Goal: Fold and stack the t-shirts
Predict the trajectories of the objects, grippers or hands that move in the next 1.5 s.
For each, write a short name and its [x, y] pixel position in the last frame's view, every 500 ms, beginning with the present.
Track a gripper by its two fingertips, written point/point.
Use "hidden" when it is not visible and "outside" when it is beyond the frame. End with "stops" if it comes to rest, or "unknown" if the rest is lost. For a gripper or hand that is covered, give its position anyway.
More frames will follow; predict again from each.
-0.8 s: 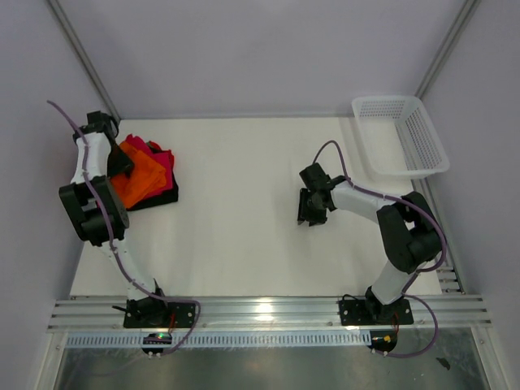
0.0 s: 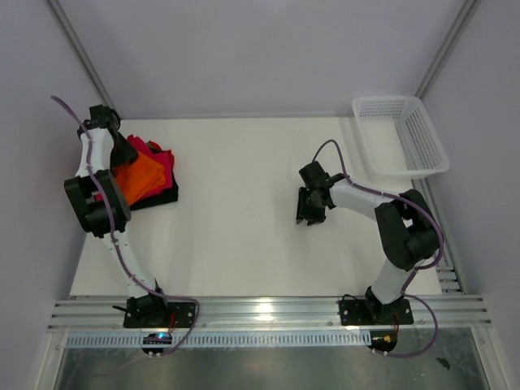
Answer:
robot's left gripper: [118, 176]/[134, 165] [119, 166]/[136, 153] [111, 154]/[130, 137] [111, 162]/[132, 144]

